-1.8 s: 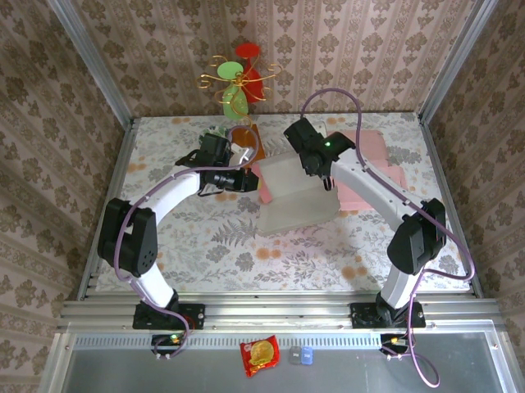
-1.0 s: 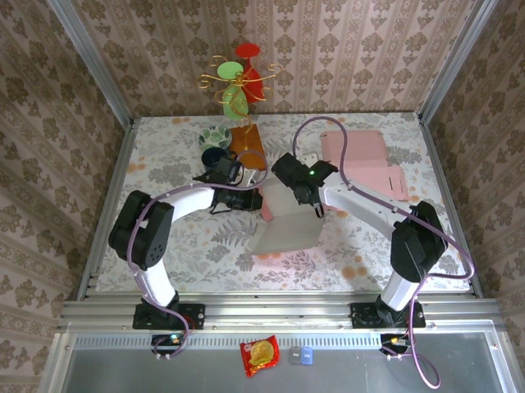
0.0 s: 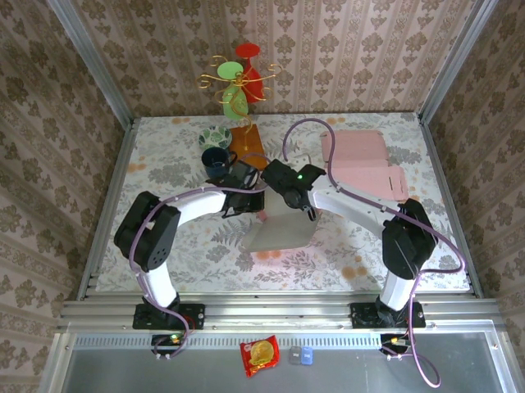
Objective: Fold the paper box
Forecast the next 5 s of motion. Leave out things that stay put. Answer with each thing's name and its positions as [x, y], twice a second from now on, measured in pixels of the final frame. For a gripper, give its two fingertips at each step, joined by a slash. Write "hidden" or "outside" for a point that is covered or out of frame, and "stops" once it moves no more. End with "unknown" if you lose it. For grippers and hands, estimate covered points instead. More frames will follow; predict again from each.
pink paper box: [284, 213] [279, 215] [276, 217] [276, 217] [274, 218] [273, 216] [282, 214] [281, 213] [275, 213] stops
robot's left gripper: [260, 205]/[261, 205] [252, 207]/[253, 207] [246, 203]/[254, 202] [247, 203]/[250, 203] [247, 203]/[249, 203] [237, 197]/[254, 194] [209, 179]/[221, 173] [211, 216]/[217, 212] [240, 219]/[245, 216] [244, 220]/[248, 217] [247, 220]/[251, 218]
robot's right gripper: [312, 188]/[313, 188] [308, 192]/[308, 192] [306, 192]/[307, 192] [306, 192]/[307, 192] [306, 193]/[306, 192] [305, 194]/[306, 194] [320, 211]/[321, 211] [311, 235]/[312, 236] [288, 234]/[292, 245] [319, 200]/[320, 201] [317, 221]/[319, 222]

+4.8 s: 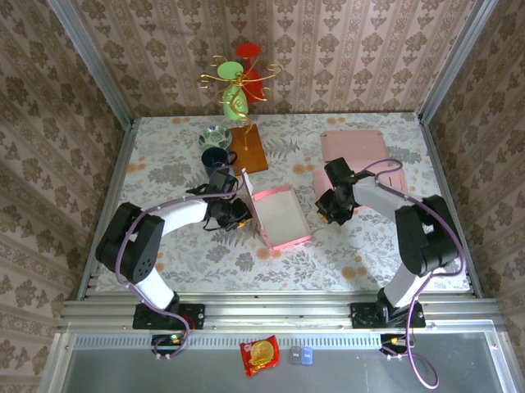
pink paper box: [276, 214] [276, 213] [273, 211] [267, 212] [266, 207] [267, 207] [267, 208] [267, 208] [267, 208] [260, 203] [260, 206]
robot's left gripper: [246, 221]/[249, 219] [251, 219]/[254, 217] [249, 213]/[252, 211] [254, 201]/[257, 199] [248, 186]/[255, 182] [211, 169]/[224, 165] [216, 209]/[231, 210] [219, 207]/[233, 209] [219, 208]/[232, 210] [221, 204]/[229, 205] [210, 196]/[223, 198]
robot's right gripper: [322, 217]/[323, 218] [307, 223]/[308, 225] [296, 231]/[298, 233] [278, 242]/[280, 245] [281, 232]/[287, 239] [305, 185]/[317, 186] [295, 187]/[305, 177] [288, 175]/[294, 166] [282, 172]/[286, 167] [282, 172]/[282, 171] [286, 176]/[286, 175]

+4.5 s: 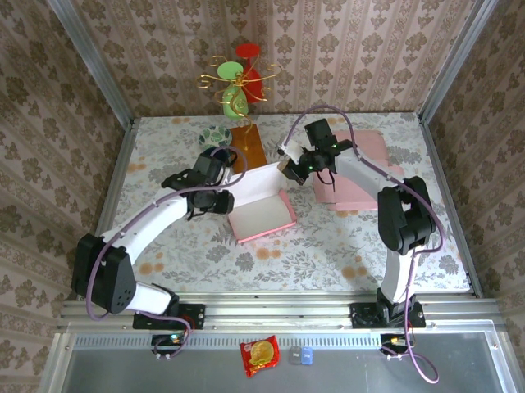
pink paper box: [260, 203] [260, 206] [260, 207] [259, 205] [257, 203] [259, 198] [263, 187] [263, 182] [264, 186] [267, 197] [269, 201]
robot's left gripper: [221, 204]/[229, 205] [210, 196]/[223, 198] [218, 197]/[225, 198] [223, 194]/[223, 194] [222, 189]/[223, 189] [222, 188]/[223, 188] [230, 174]/[231, 174] [234, 171]/[235, 171] [235, 181]/[235, 181] [237, 192]/[237, 192] [239, 195]/[240, 195]
robot's right gripper: [282, 172]/[282, 171] [286, 176]/[286, 175] [286, 177]/[286, 176] [286, 177]/[287, 176] [287, 176]/[289, 174] [286, 176]/[287, 176] [289, 159]/[289, 158] [290, 166]/[290, 166] [291, 177]/[291, 177] [284, 185]/[296, 186] [291, 184]/[305, 194]

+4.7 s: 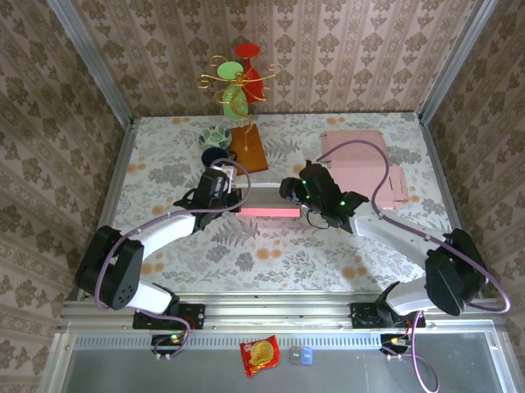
robot's left gripper: [239, 194]/[239, 194] [240, 195]/[240, 195] [241, 195]/[241, 195] [242, 196]/[242, 196] [241, 196]/[242, 196] [242, 196]/[243, 196] [242, 197]/[243, 197] [243, 197]/[243, 197] [243, 197]/[243, 197] [238, 199]/[245, 199] [225, 204]/[240, 203]
robot's right gripper: [285, 186]/[301, 190] [297, 182]/[306, 195] [290, 189]/[292, 204] [284, 186]/[285, 198] [282, 187]/[282, 192] [284, 186]/[284, 189] [284, 183]/[285, 193] [283, 174]/[284, 189] [284, 182]/[285, 193] [283, 188]/[283, 189] [283, 199]/[284, 200]

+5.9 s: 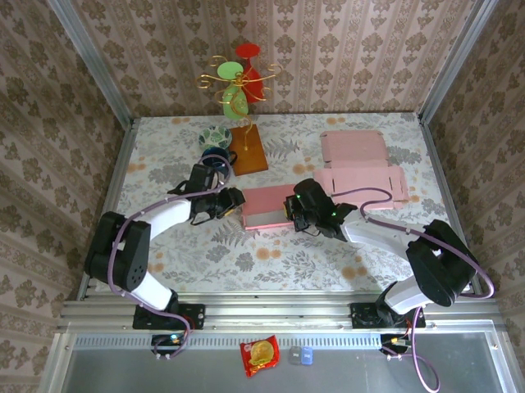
robot's left gripper: [234, 208]/[244, 201] [242, 208]/[247, 204] [245, 212]/[247, 211] [236, 216]/[245, 211] [241, 220]/[249, 216] [243, 218]/[247, 216] [243, 217]/[247, 215] [243, 216]/[247, 214] [242, 214]/[248, 211] [244, 215]/[248, 213] [244, 211]/[245, 211]
robot's right gripper: [285, 207]/[285, 208] [285, 209]/[285, 210] [287, 216]/[287, 217] [288, 219]/[288, 219] [289, 221]/[290, 223] [298, 216]/[308, 231] [308, 197]/[322, 204] [300, 207]/[310, 210] [301, 209]/[306, 210] [299, 210]/[307, 212] [293, 209]/[307, 215]

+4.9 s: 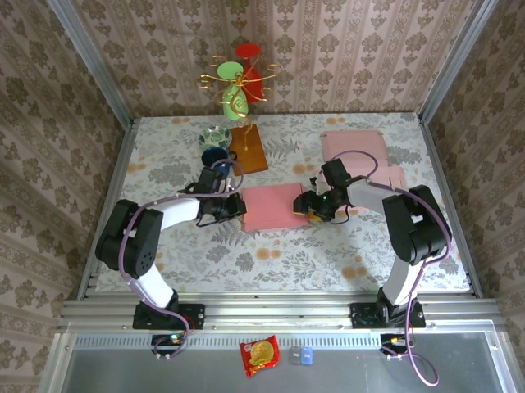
pink paper box: [275, 208] [271, 203] [268, 197] [272, 202] [278, 211] [284, 219] [291, 222] [299, 223] [296, 224] [293, 225] [290, 226]
robot's left gripper: [244, 211]/[245, 211] [242, 210]/[242, 209] [240, 208]/[241, 208] [234, 208]/[240, 206] [250, 208]/[259, 223] [255, 216]/[260, 236] [262, 221]/[265, 235] [272, 220]/[274, 228] stops
robot's right gripper: [295, 211]/[308, 216] [287, 203]/[299, 209] [280, 192]/[287, 199] [279, 191]/[283, 196] [289, 196]/[291, 203] [296, 212]/[298, 221] [304, 225]/[305, 235] [320, 208]/[320, 227] [330, 201]/[333, 217] [311, 208]/[316, 222] [312, 214]/[314, 223]

